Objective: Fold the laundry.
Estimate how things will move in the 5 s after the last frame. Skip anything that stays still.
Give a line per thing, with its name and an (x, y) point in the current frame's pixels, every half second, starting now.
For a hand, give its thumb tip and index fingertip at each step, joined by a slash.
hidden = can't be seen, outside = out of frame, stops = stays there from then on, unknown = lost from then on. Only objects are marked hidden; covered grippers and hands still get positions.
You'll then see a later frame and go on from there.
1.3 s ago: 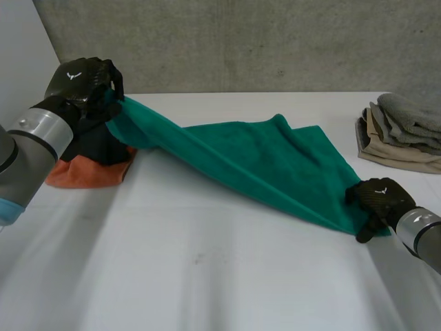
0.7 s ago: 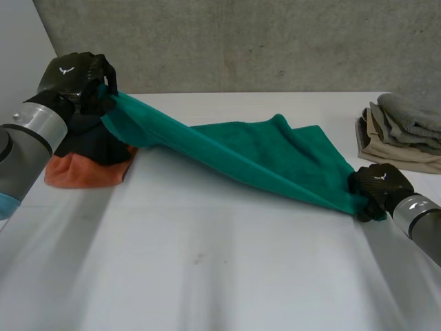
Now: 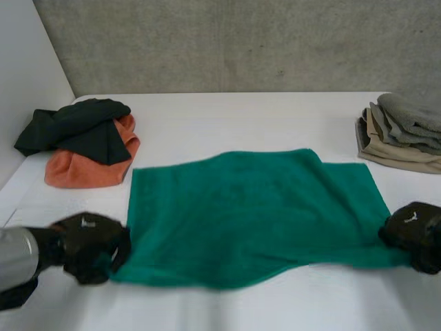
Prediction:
green towel: (255, 217) (255, 193) (259, 191) (262, 190) (263, 190) (254, 196) (249, 204) (228, 208) (223, 210) (225, 212) (221, 212)
left robot hand: (110, 273)/(121, 259) (114, 170)/(127, 156) (117, 176)/(131, 145) (119, 182)/(135, 135) (121, 187)/(137, 125) (119, 186)/(135, 120) (164, 193)/(187, 125) (157, 188)/(179, 118) (173, 209)/(186, 146) (197, 238)/(201, 183) (210, 182)/(251, 107)
right robot hand: (412, 263)/(383, 238) (374, 181)/(358, 159) (386, 189)/(372, 168) (398, 196)/(386, 176) (378, 204)/(369, 184) (232, 212)/(224, 188) (301, 225)/(285, 194) (222, 218)/(205, 197) (225, 220)/(209, 188) (262, 227)/(246, 176) (246, 232)/(216, 172)

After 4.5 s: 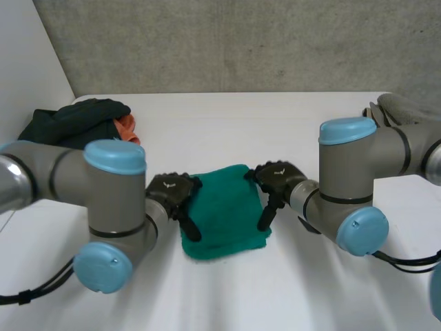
green towel: (225, 212) (221, 212) (218, 208) (251, 150) (396, 44) (420, 114) (419, 112) stops
dark trousers: (78, 130) (78, 130) (78, 130) (78, 130) (78, 130) (78, 130) (78, 130) (78, 130) (106, 105) (176, 43) (236, 204)
left robot hand: (197, 238)/(201, 183) (210, 182)/(251, 107) (232, 211)/(290, 130) (225, 184)/(278, 98) (223, 142)/(267, 43) (218, 169)/(260, 84) (135, 144)/(160, 72) (52, 119)/(60, 59) (95, 119)/(108, 82) (145, 69)/(162, 31) (179, 202)/(203, 132)
right robot hand: (262, 227)/(246, 176) (246, 232)/(216, 172) (238, 242)/(222, 181) (269, 160)/(254, 124) (419, 59)/(415, 32) (428, 144)/(424, 111) (372, 141)/(360, 91) (316, 139)/(297, 72) (329, 192)/(310, 134) (345, 178)/(332, 117) (338, 211)/(315, 153)

